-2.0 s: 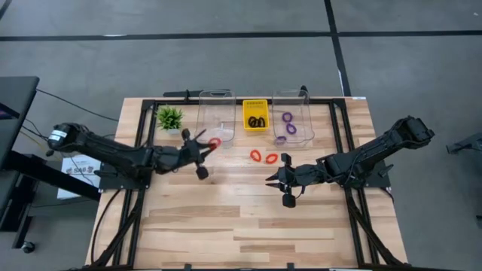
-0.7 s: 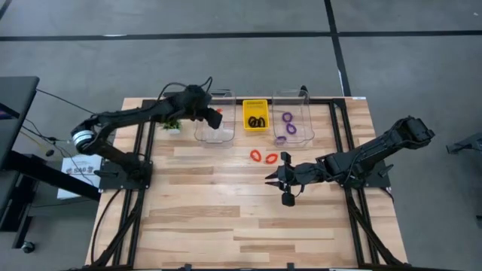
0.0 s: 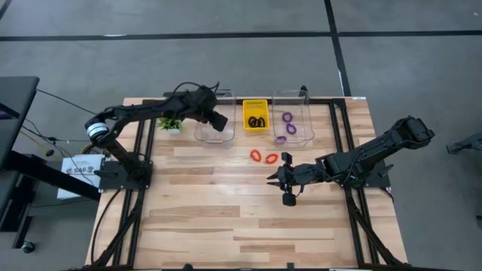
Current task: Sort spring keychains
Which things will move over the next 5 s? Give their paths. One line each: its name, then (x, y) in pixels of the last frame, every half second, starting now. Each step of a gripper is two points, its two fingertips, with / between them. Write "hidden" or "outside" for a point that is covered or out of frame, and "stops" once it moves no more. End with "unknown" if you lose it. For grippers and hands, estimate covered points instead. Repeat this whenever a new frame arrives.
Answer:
robot's left gripper: (218, 119)/(219, 120) (219, 121)/(220, 122) (218, 120)/(219, 121) (218, 121)/(219, 122) (220, 122)/(221, 123) (220, 121)/(222, 123) (219, 116)/(222, 119) (219, 144)/(220, 149) (210, 163)/(210, 168) stops
robot's right gripper: (267, 183)/(267, 180) (267, 183)/(267, 180) (267, 183)/(267, 180) (267, 183)/(267, 180) (267, 184)/(267, 180) (267, 184)/(267, 180) (267, 184)/(267, 180) (267, 184)/(267, 180) (266, 183)/(266, 180) (265, 183)/(266, 179) (264, 172)/(265, 169)

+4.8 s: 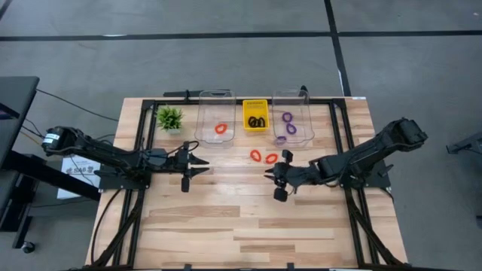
robot's right gripper: (264, 175)/(265, 172) (264, 166)/(265, 163) (266, 164)/(268, 161) (266, 163)/(267, 160) (267, 165)/(267, 165) (267, 165)/(267, 165) (275, 162)/(275, 162) (274, 161)/(276, 158) (274, 165)/(274, 165) (273, 169)/(274, 169) (261, 175)/(261, 175)

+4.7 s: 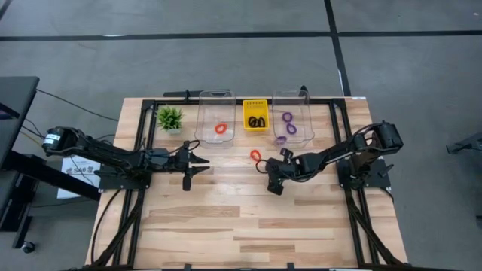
red spring keychain: hidden hidden (245, 183) (241, 187) (239, 191) (237, 195) (233, 189) (232, 189) (226, 190) stops
robot's left gripper: (210, 163)/(210, 167) (210, 162)/(210, 167) (211, 165)/(211, 169) (222, 172)/(222, 176) (230, 188)/(228, 193) (231, 186)/(229, 190) (231, 186)/(229, 191) (232, 183)/(230, 188) (232, 183)/(230, 188) (231, 187)/(229, 191) (226, 197)/(223, 201)
robot's right gripper: (270, 171)/(271, 171) (256, 179)/(256, 179) (243, 187)/(243, 186) (239, 192)/(239, 192) (239, 194)/(239, 194) (237, 199)/(237, 199) (234, 193)/(234, 193) (233, 194)/(233, 194) (225, 194)/(225, 194) (227, 194)/(227, 194) (229, 195)/(229, 194)

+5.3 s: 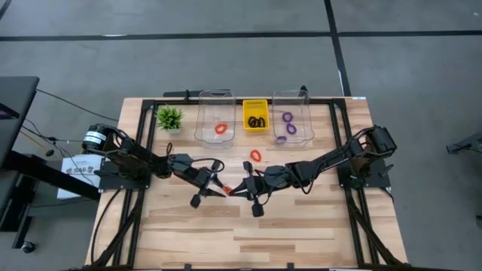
red spring keychain: (227, 190) (227, 191) (227, 191) (227, 191) (227, 191) (228, 191) (229, 190) (229, 190) (229, 189) (231, 182) (232, 174)
robot's left gripper: (229, 192)/(226, 197) (231, 188)/(229, 193) (231, 188)/(229, 193) (230, 190)/(228, 195) (231, 187)/(230, 190) (231, 188)/(230, 189) (231, 188)/(230, 189) (231, 188)/(230, 189) (231, 188)/(230, 189) (232, 185)/(231, 187) (233, 170)/(233, 172)
robot's right gripper: (229, 194)/(229, 194) (229, 195)/(229, 194) (230, 195)/(230, 194) (230, 195)/(230, 194) (230, 195)/(230, 194) (230, 196)/(229, 193) (230, 196)/(229, 193) (231, 196)/(230, 193) (231, 196)/(230, 193) (232, 198)/(230, 189) (237, 183)/(237, 176)

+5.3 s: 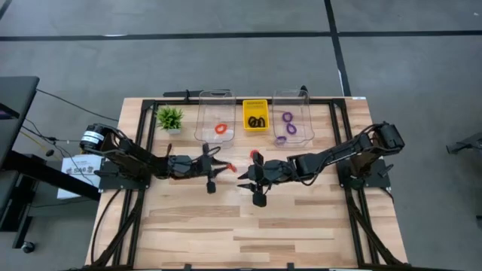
red spring keychain: (232, 168) (211, 130) (210, 121) (209, 126) (209, 132) (212, 139) stops
robot's left gripper: (231, 165)/(232, 167) (208, 129)/(210, 130) (208, 120)/(210, 121) (208, 119)/(209, 120) (206, 117)/(209, 119) (205, 120)/(210, 124) (216, 146)/(218, 153) (219, 161)/(220, 168) stops
robot's right gripper: (238, 185)/(238, 179) (236, 184)/(236, 178) (236, 184)/(236, 178) (236, 184)/(236, 178) (237, 185)/(237, 179) (238, 184)/(238, 178) (252, 164)/(254, 159) (255, 160)/(257, 156) (255, 161)/(257, 157) (253, 166)/(253, 164) (233, 184)/(233, 183)

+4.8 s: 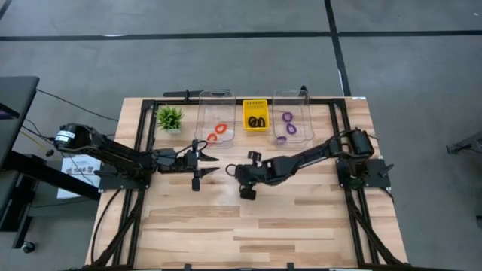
robot's left gripper: (219, 161)/(220, 168) (220, 163)/(220, 170) (220, 172)/(218, 179) (223, 175)/(222, 182) (231, 176)/(229, 183) (228, 180)/(227, 187) (227, 182)/(226, 189) (226, 188)/(224, 195) (226, 189)/(225, 193) stops
robot's right gripper: (241, 176)/(241, 175) (228, 194)/(228, 192) (227, 192)/(227, 191) (225, 193)/(225, 192) (225, 196)/(225, 195) stops

